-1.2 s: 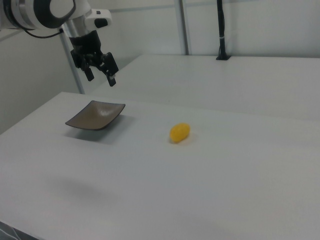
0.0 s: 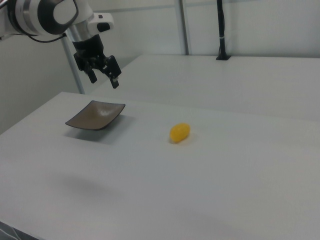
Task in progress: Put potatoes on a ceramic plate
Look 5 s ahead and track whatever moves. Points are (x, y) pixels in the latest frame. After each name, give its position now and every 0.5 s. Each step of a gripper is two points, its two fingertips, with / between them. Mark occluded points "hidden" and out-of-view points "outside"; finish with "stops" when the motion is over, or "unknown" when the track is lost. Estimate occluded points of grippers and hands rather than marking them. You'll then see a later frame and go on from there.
yellow potato: (180, 133) (180, 133) (180, 133) (180, 133) (180, 133) (180, 133) (179, 127) (178, 122) (167, 112) (137, 94) (116, 92)
gripper: (116, 87)/(97, 82) (132, 94)/(113, 90) (155, 85)/(139, 79) (173, 97)/(157, 90) (185, 113)/(170, 107) (189, 126)/(174, 121) (190, 135)/(176, 130) (188, 134)/(178, 131) (179, 115)/(169, 112) (144, 99)/(134, 95) (119, 94)/(109, 91)

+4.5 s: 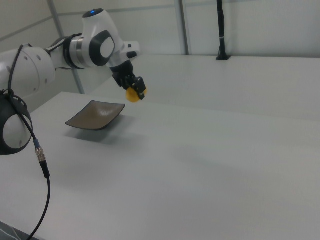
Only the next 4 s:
yellow potato: (136, 94) (115, 92) (97, 92) (97, 101) (97, 110) (97, 116) stops
gripper: (143, 98)/(133, 95) (119, 94)/(109, 90) (106, 95)/(95, 93) (104, 107)/(94, 105) (104, 116)/(92, 113) (104, 109)/(88, 106) (104, 81)/(88, 77) (102, 91)/(89, 85) (109, 103)/(93, 97)

